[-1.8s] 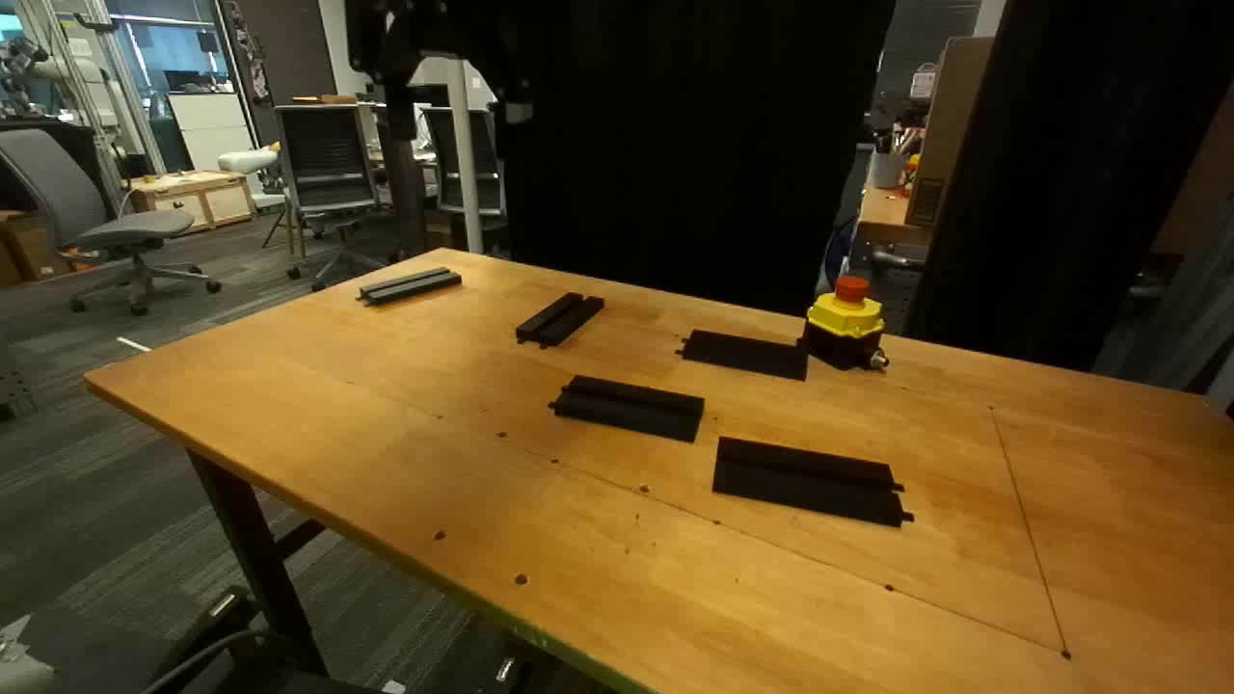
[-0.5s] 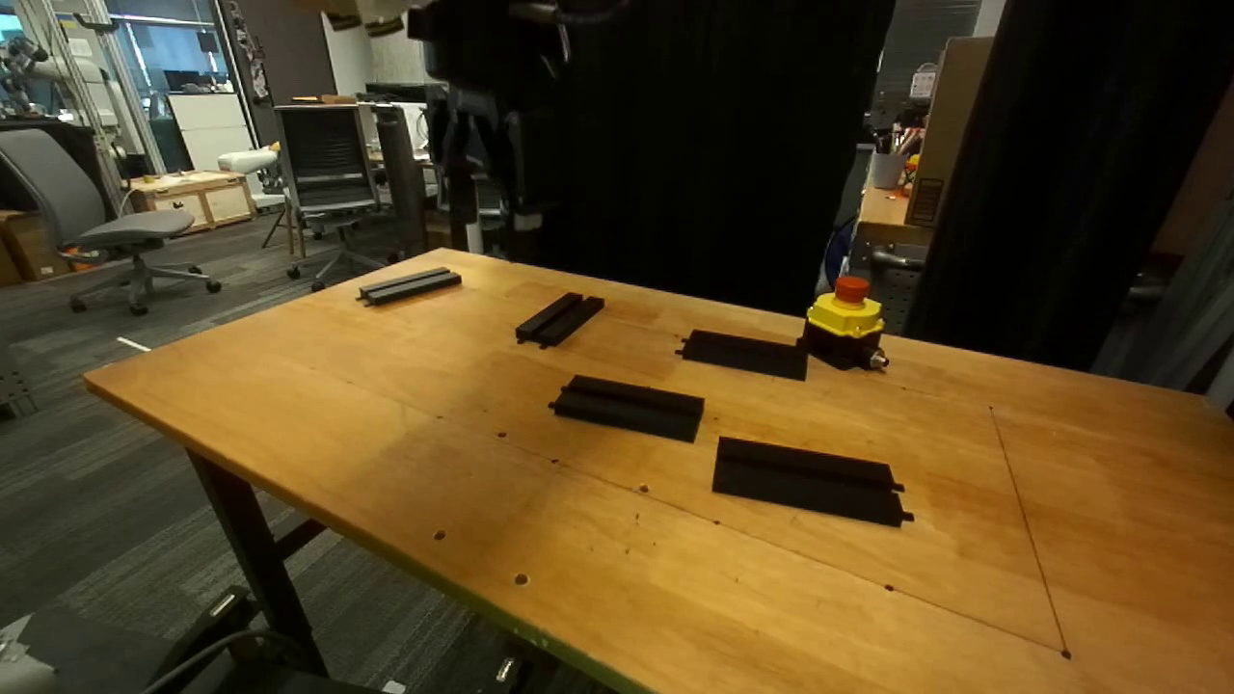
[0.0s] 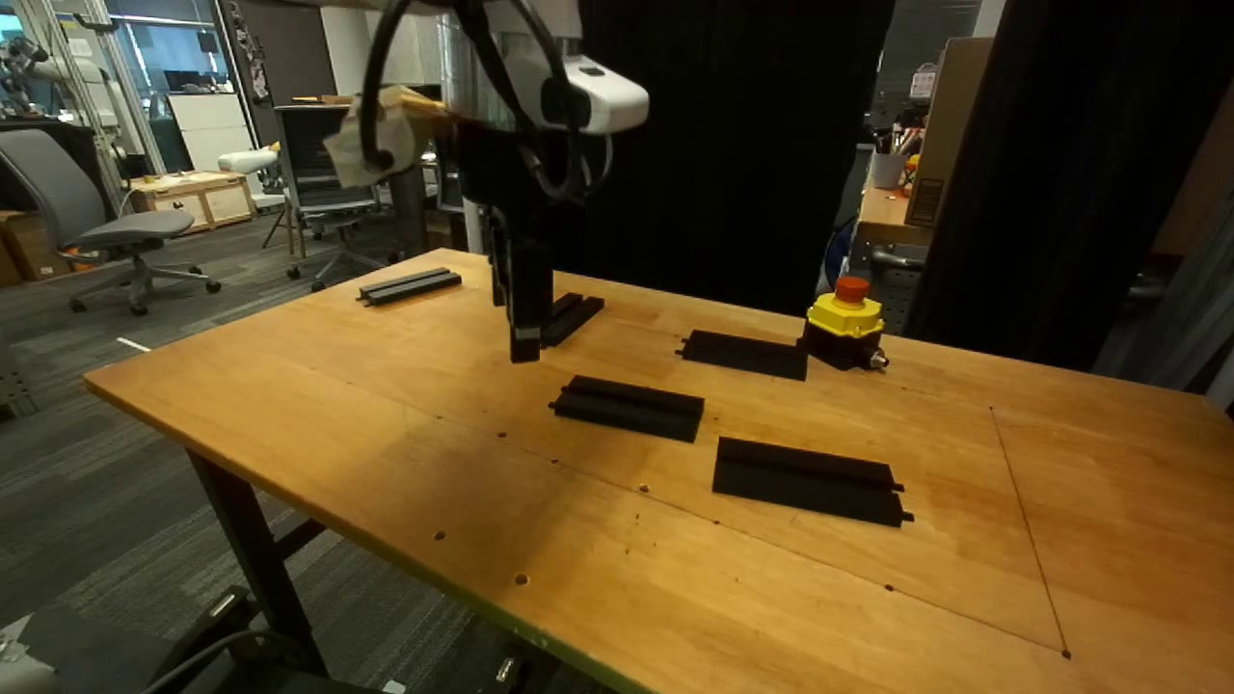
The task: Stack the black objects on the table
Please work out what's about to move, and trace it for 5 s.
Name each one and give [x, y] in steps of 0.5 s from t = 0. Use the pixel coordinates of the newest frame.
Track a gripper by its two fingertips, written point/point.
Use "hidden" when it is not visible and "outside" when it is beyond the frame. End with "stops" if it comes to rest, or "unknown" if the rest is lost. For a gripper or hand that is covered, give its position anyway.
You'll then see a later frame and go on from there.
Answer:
black track piece: [806, 480] [806, 480] [806, 480] [806, 480] [806, 480] [806, 480] [800, 472] [756, 431] [685, 380] [619, 355] [572, 364]
black track piece: [629, 407] [629, 407] [629, 407] [629, 407] [629, 407] [629, 407] [629, 407] [610, 402] [595, 399] stops
gripper: [528, 357]/[508, 306] [607, 412]/[610, 347] [684, 454]/[699, 383] [749, 468]/[755, 404] [778, 487]/[772, 425] [784, 512]/[773, 447] [786, 499]/[777, 451] [738, 462]/[729, 422] [674, 393]/[667, 363] [599, 372]/[599, 342] [551, 385]/[559, 354]

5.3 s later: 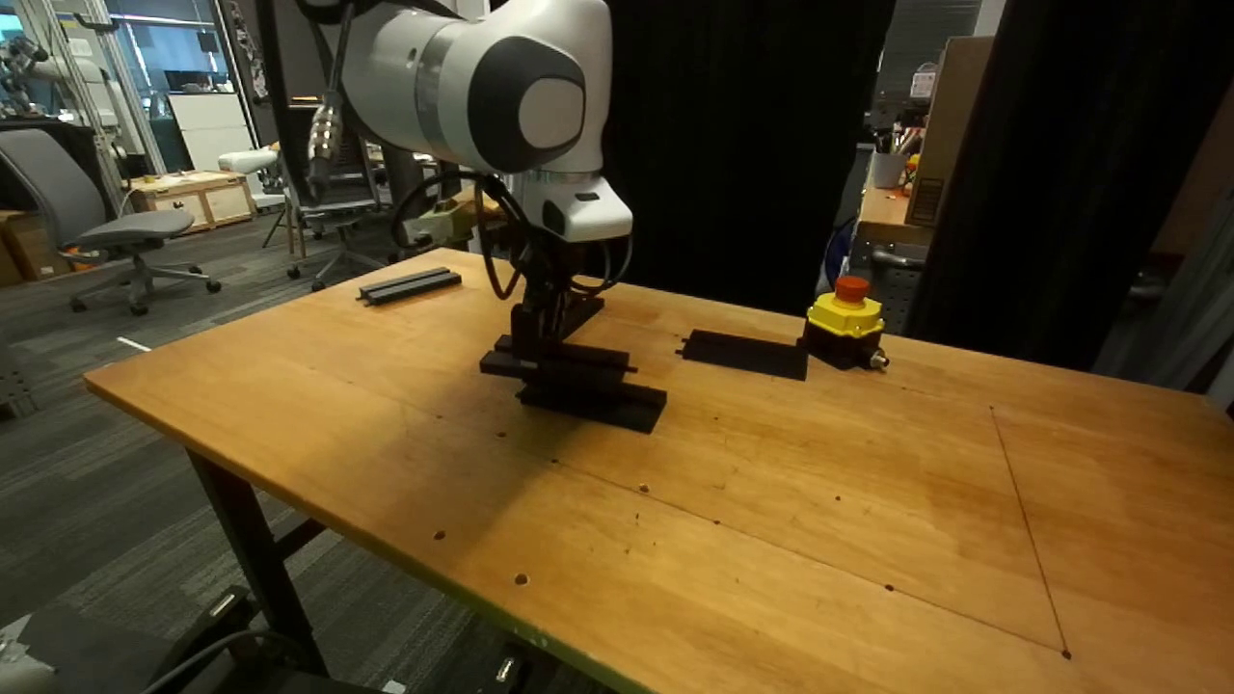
black track piece: [555, 362] [559, 371] [578, 386] [593, 389] stops
gripper: [534, 381]/[549, 351] [533, 385]/[553, 355] [550, 402]/[572, 369] [567, 403]/[587, 371] [578, 398]/[595, 366] [579, 401]/[595, 370] [577, 402]/[592, 371] [574, 397]/[592, 357] [634, 329]/[638, 298] [708, 314]/[704, 283] [730, 348]/[731, 316]

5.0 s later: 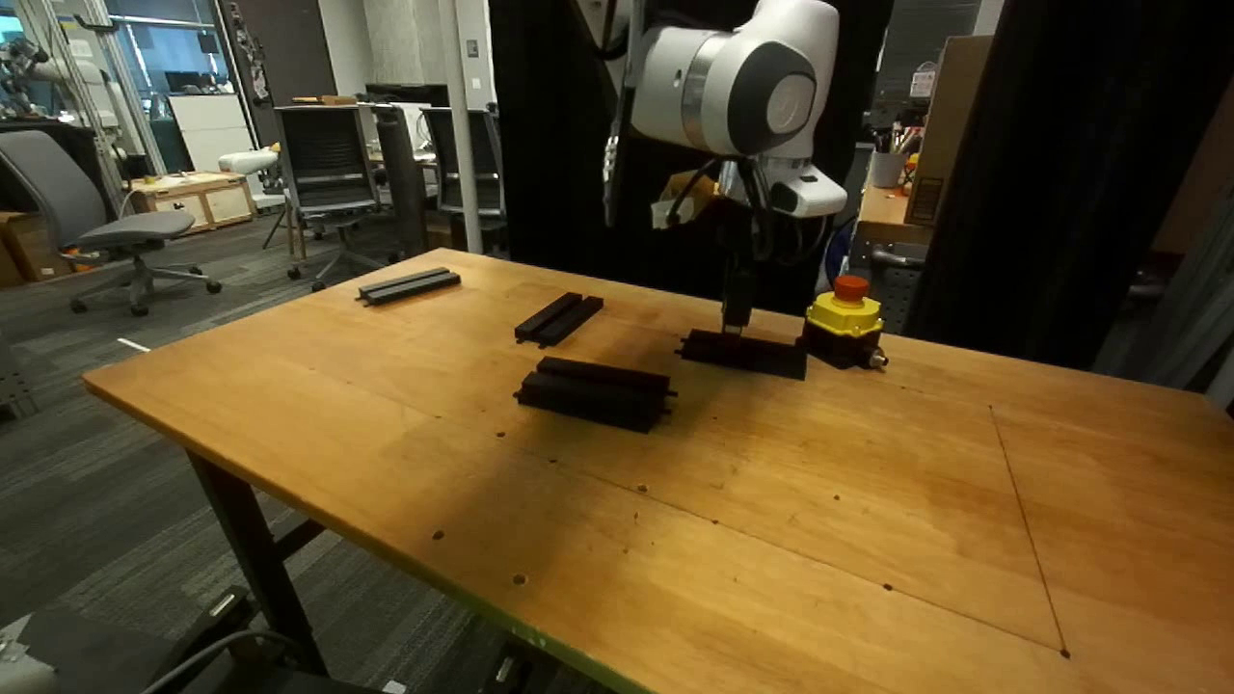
black track piece: [744, 355] [744, 355] [744, 355] [737, 349] [698, 338] [634, 327] [575, 341] [571, 358] [584, 368] stops
gripper: [730, 348]/[731, 316] [733, 360]/[734, 328] [741, 370]/[741, 338] [744, 364]/[744, 341] [702, 354]/[702, 333] [632, 339]/[635, 320] [572, 356]/[584, 336] [566, 379]/[582, 356] [576, 387]/[592, 363] [581, 387]/[597, 361] [586, 389]/[602, 363]

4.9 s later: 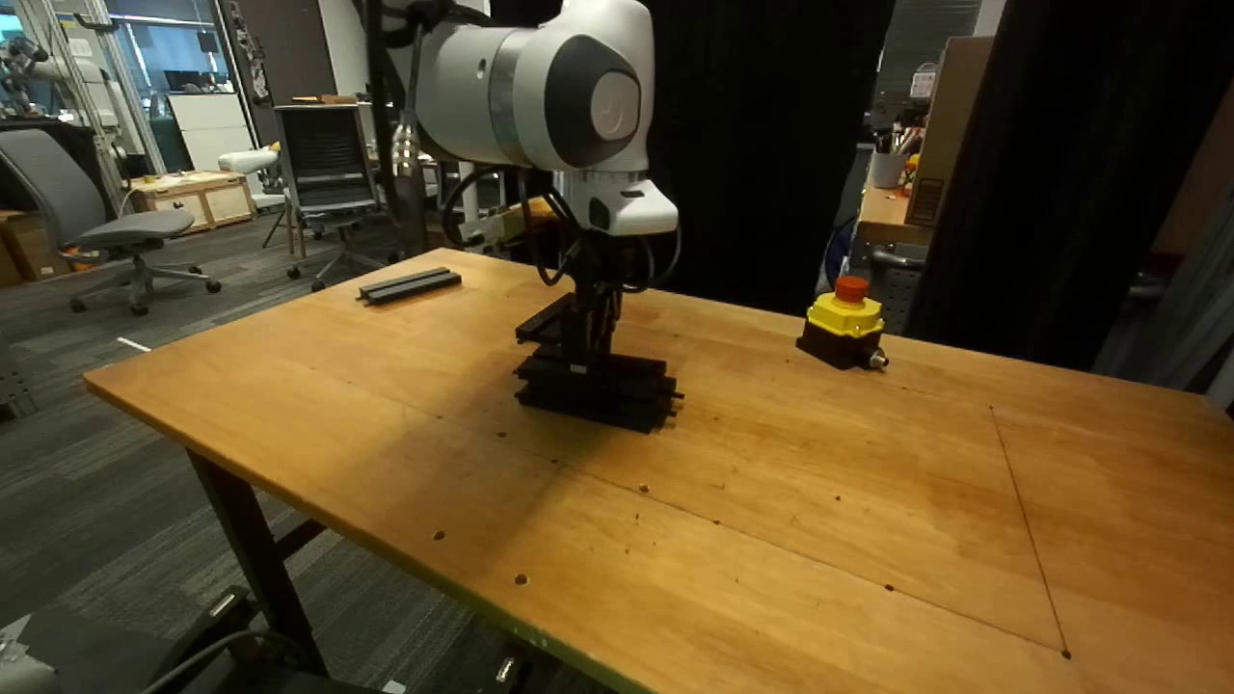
gripper: [584, 389]/[601, 363] [588, 391]/[607, 361] [587, 375]/[603, 340] [574, 287]/[566, 268] [609, 266]/[573, 256] [617, 283]/[566, 279] [589, 294]/[534, 292] [591, 302]/[535, 299] [589, 308]/[534, 303] [593, 320]/[539, 312] [593, 320]/[553, 313]

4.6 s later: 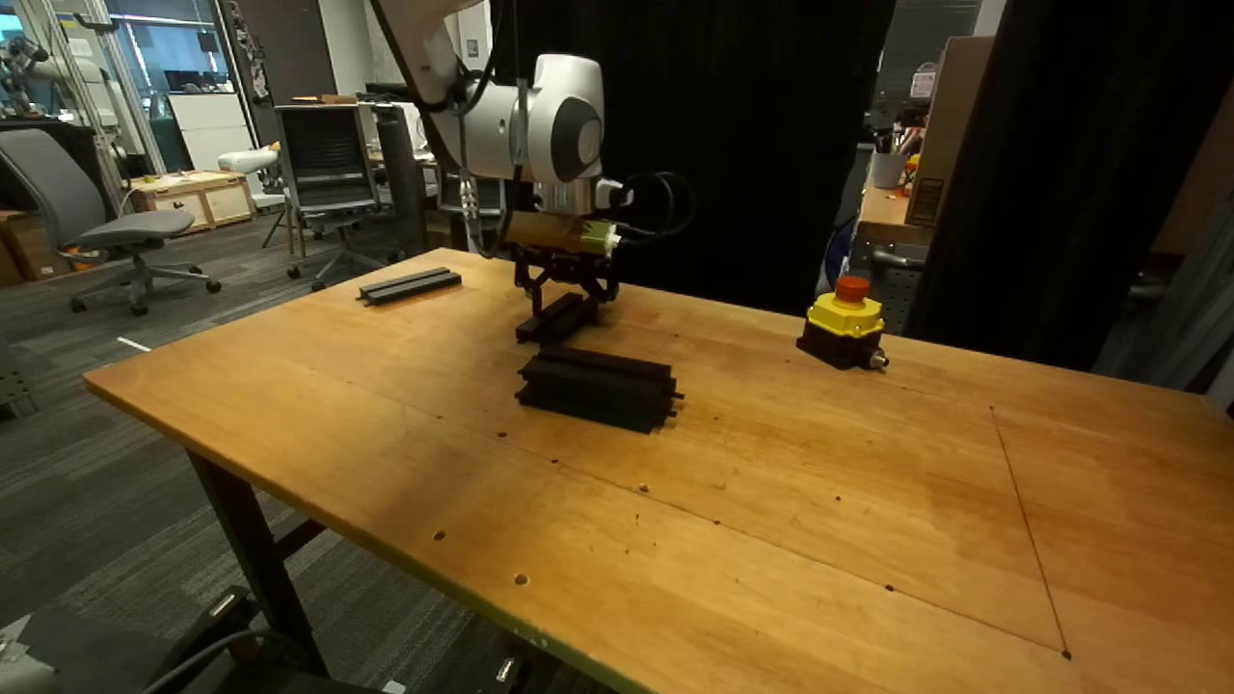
black track piece: [559, 320] [570, 306] [580, 291] [581, 284] [576, 300] [571, 316] [575, 325] [589, 339] [594, 345] [594, 352] [594, 356]
gripper: [594, 322]/[540, 314] [593, 321]/[554, 313] [605, 308]/[572, 298] [603, 287]/[580, 274] [583, 314]/[576, 294] [570, 334]/[578, 308] [573, 340]/[586, 313] [587, 360]/[602, 332] [592, 363]/[607, 335] [591, 371]/[606, 343] [590, 376]/[606, 349]

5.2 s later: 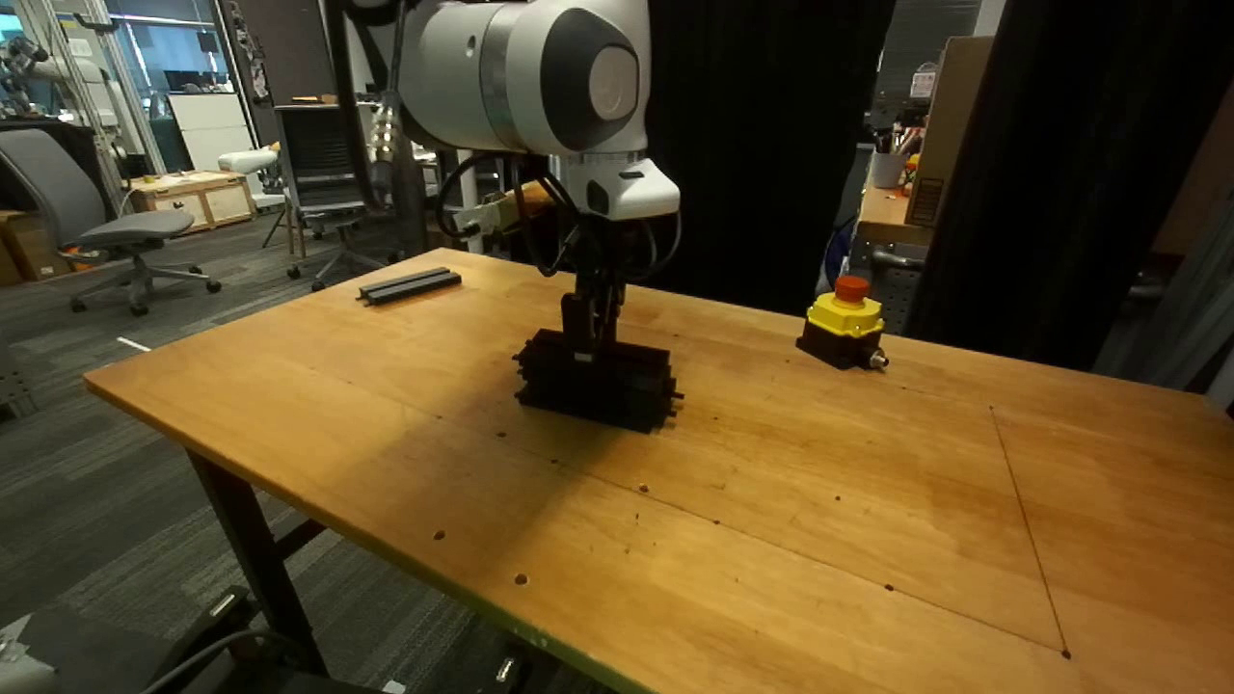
gripper: [590, 376]/[606, 349] [590, 376]/[606, 348] [585, 372]/[606, 334] [553, 300]/[555, 274] [538, 258]/[515, 242] [526, 276]/[486, 265] [509, 269]/[463, 262] [474, 271]/[426, 260] [446, 279]/[400, 266] [438, 283]/[399, 269] [444, 289]/[410, 274]

